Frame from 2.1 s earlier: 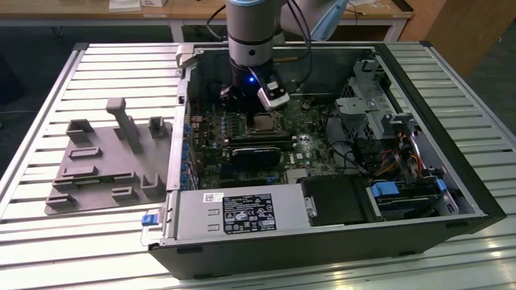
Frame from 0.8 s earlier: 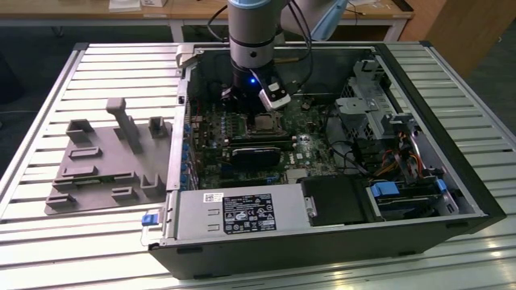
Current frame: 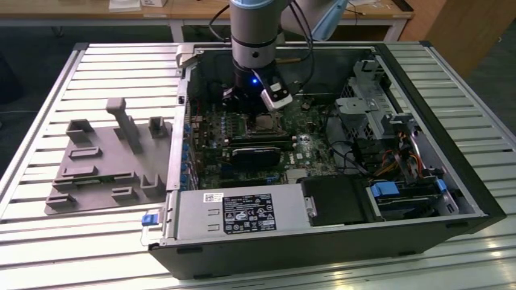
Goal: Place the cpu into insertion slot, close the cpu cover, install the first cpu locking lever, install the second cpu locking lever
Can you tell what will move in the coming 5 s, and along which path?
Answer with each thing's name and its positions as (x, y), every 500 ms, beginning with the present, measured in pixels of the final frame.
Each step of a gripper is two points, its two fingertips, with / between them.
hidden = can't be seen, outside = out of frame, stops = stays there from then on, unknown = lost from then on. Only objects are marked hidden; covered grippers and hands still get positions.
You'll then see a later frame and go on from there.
gripper: (253, 126)/(253, 126) (253, 126)/(253, 126) (253, 124)/(253, 124) (253, 123)/(253, 123) (256, 123)/(256, 123) (262, 123)/(262, 123) (264, 123)/(263, 123) (264, 121)/(264, 121) (264, 116)/(264, 116) stops

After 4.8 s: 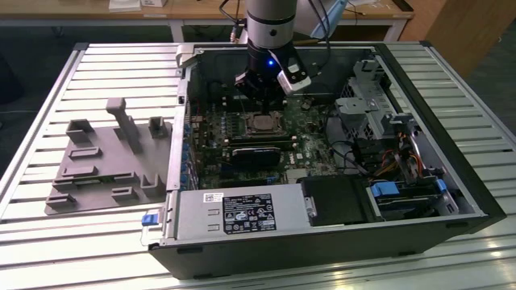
gripper: (265, 115)/(265, 115) (265, 115)/(264, 115) (263, 115)/(263, 115) (260, 115)/(260, 115) (258, 115)/(258, 115) (258, 113)/(258, 113) (258, 111)/(258, 111) (257, 110)/(257, 110) (254, 110)/(254, 110) (250, 110)/(250, 110) (244, 110)/(244, 110)

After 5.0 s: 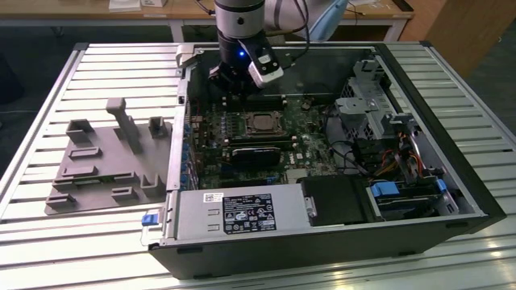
gripper: (244, 110)/(244, 110) (241, 111)/(241, 111) (238, 110)/(238, 110) (236, 107)/(236, 107) (235, 104)/(235, 104) (233, 100)/(233, 100) (233, 98)/(233, 98) (233, 98)/(233, 98) (235, 98)/(235, 98) (238, 98)/(238, 98) (244, 98)/(244, 98)

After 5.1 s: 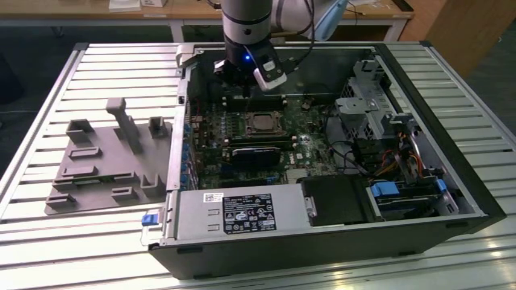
cpu locking lever: (249, 101) (256, 106) stops
gripper: (246, 98)/(246, 98) (252, 98)/(251, 98) (252, 98)/(252, 98) (253, 98)/(253, 98) (256, 99)/(256, 99) (258, 100)/(257, 100) (258, 101)/(258, 101) (259, 102)/(259, 102) (260, 104)/(260, 104) stops

